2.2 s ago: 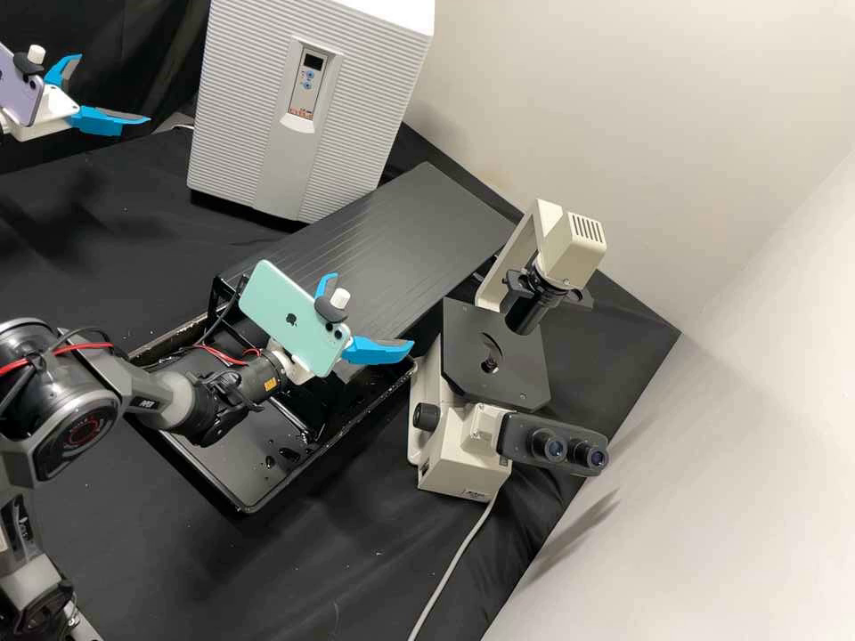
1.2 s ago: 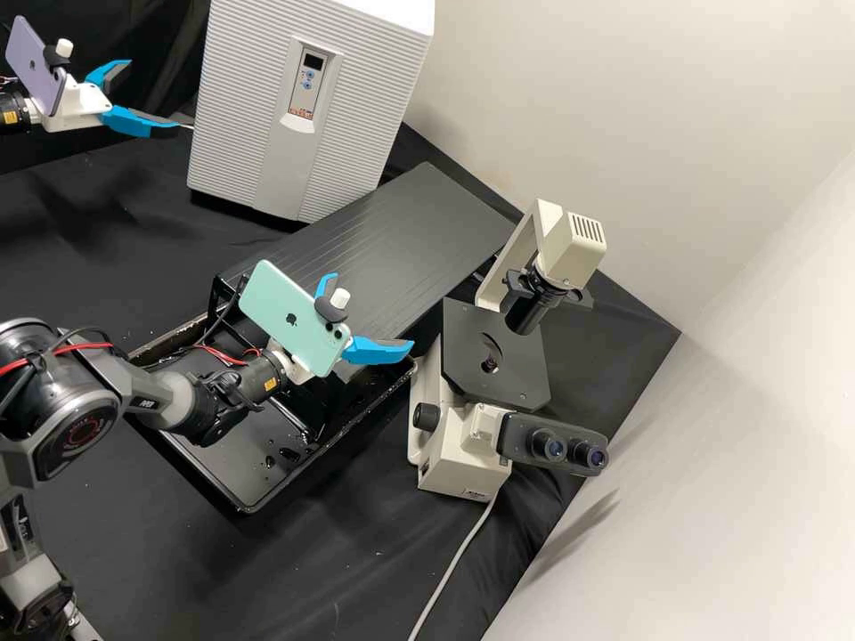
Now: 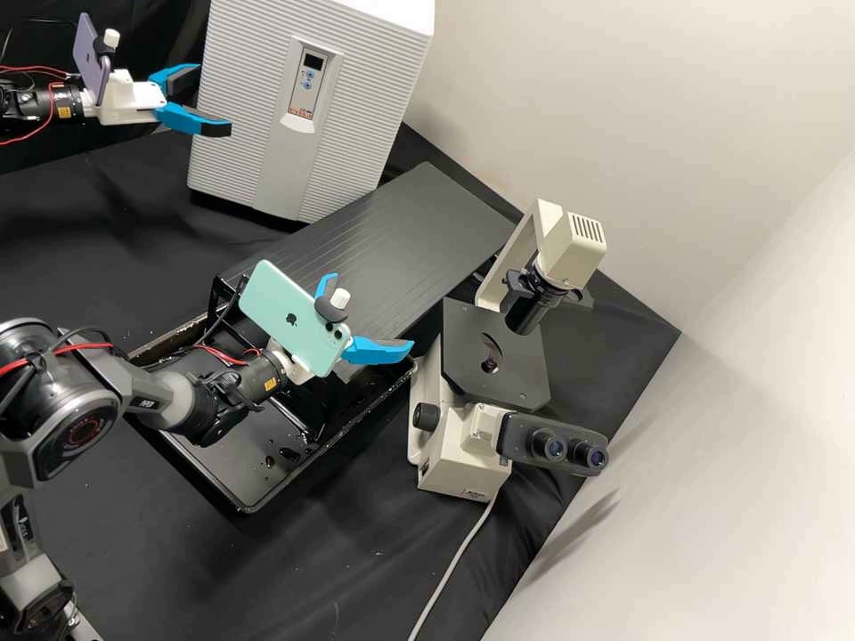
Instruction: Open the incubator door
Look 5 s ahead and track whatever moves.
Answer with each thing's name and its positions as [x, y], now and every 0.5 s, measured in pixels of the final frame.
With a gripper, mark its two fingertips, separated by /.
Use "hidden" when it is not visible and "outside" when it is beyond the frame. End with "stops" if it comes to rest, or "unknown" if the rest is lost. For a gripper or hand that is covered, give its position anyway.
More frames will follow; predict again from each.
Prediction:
left gripper: [231, 130]/[202, 65] [236, 131]/[204, 73] [235, 115]/[200, 57] [222, 108]/[186, 53] [229, 122]/[200, 67] [229, 121]/[199, 67] [228, 114]/[202, 68] [226, 106]/[206, 69] [220, 96]/[206, 69] [213, 100]/[206, 81] [222, 135]/[220, 119]

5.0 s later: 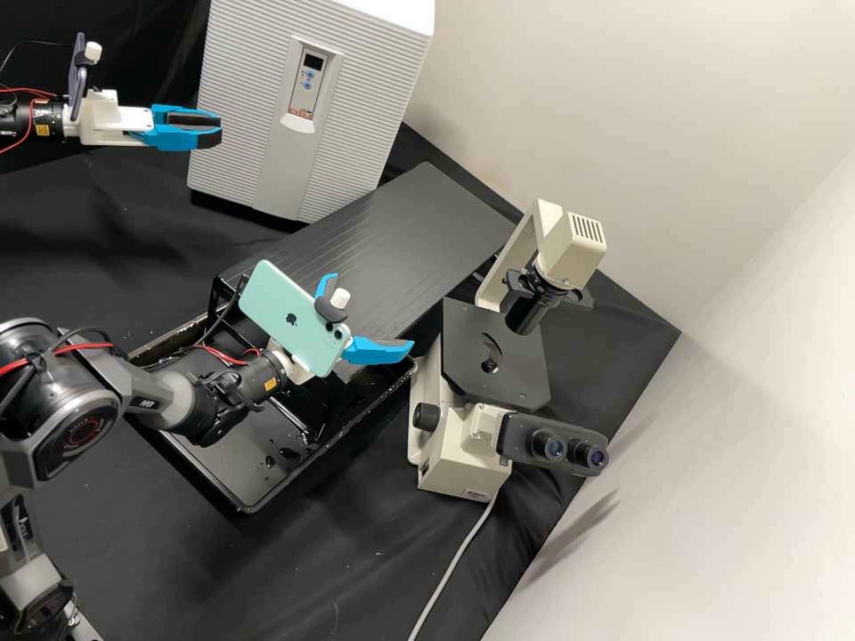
left gripper: [222, 135]/[220, 119] [201, 114]/[191, 93] [180, 92]/[161, 67] [192, 95]/[164, 61] [212, 104]/[175, 60] [222, 104]/[187, 55] [227, 108]/[195, 57] [227, 113]/[197, 63] [225, 115]/[192, 67] [227, 116]/[195, 69] [235, 114]/[204, 68]

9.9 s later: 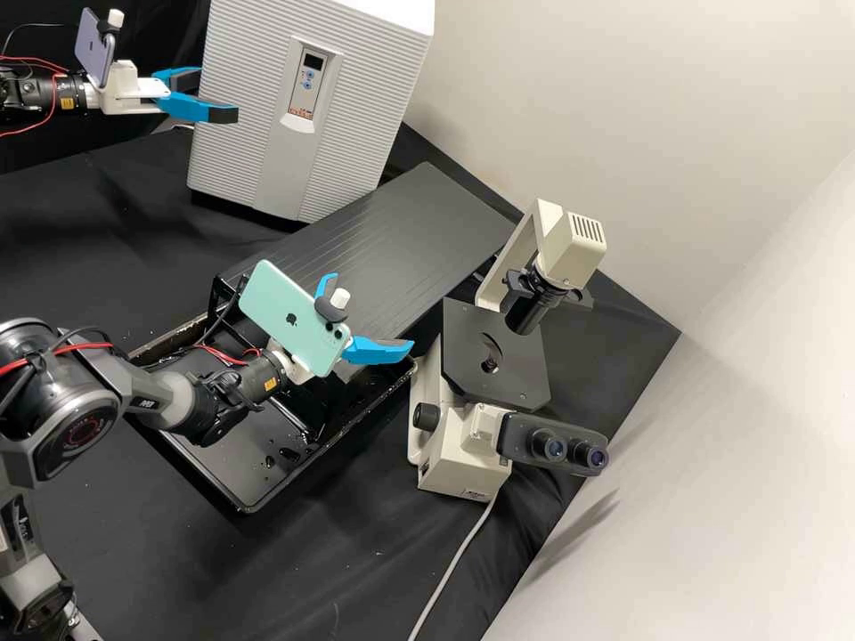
white ribbed incubator door: [302, 106] [302, 106] [302, 106] [302, 106] [302, 106] [302, 107] [302, 111] [305, 119] [316, 132] [327, 143] [327, 143]
left gripper: [238, 115]/[206, 68] [233, 107]/[207, 69] [227, 99]/[209, 70] [222, 91]/[210, 71] [217, 88]/[210, 73] [216, 90]/[209, 75] [216, 99]/[208, 83] [217, 119]/[209, 102] [220, 169]/[217, 151] [220, 216]/[224, 198] [200, 184]/[202, 168]

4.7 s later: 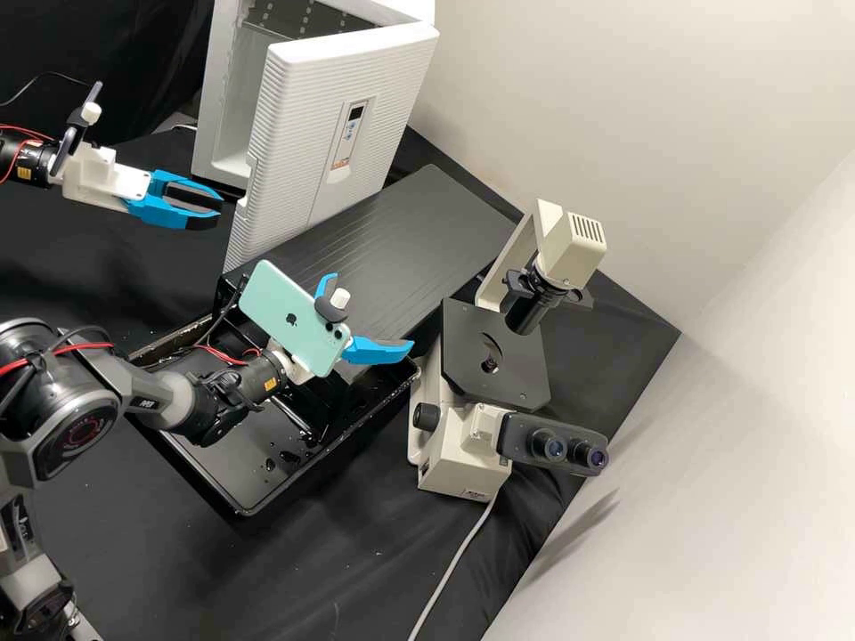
left gripper: [219, 218]/[223, 200] [188, 161]/[188, 147] [153, 126]/[141, 105] [135, 126]/[107, 92] [158, 141]/[117, 93] [194, 155]/[144, 95] [209, 157]/[159, 94] [224, 158]/[173, 94] [241, 159]/[188, 93] [256, 154]/[207, 84] [264, 156]/[213, 83]

